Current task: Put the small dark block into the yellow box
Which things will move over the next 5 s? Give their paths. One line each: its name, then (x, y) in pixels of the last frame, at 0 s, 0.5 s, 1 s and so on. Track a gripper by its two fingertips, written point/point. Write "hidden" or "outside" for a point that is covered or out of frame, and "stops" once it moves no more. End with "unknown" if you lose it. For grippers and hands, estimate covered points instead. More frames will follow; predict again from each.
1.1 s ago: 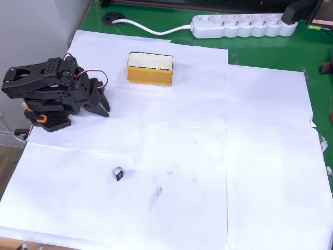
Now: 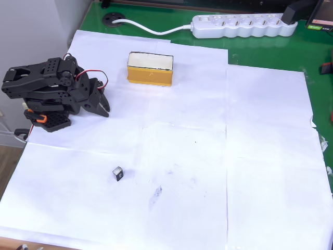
black robot gripper: (108, 117)/(110, 111) (108, 117)/(110, 111) (108, 117)/(110, 111) (108, 117)/(109, 112) (108, 123)/(111, 117) (110, 131)/(114, 125) (109, 153)/(121, 135) (106, 174)/(122, 155) (110, 181)/(125, 161) (111, 181)/(125, 163) (113, 181)/(124, 166)

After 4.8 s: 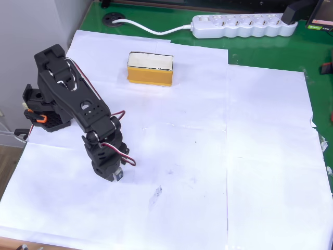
small dark block: (118, 174) (118, 174) (117, 174) (124, 156) (143, 99) (145, 54) (148, 52) (151, 57) (145, 64) (141, 68) (141, 68)
black robot gripper: (112, 181)/(125, 165) (114, 181)/(123, 168) (114, 180)/(122, 170) (122, 161)/(129, 151) (140, 103)/(146, 94) (144, 57)/(147, 48) (149, 54)/(149, 47) (154, 58)/(152, 48) (157, 52)/(147, 35) (149, 58)/(141, 34) (124, 92)/(125, 79)

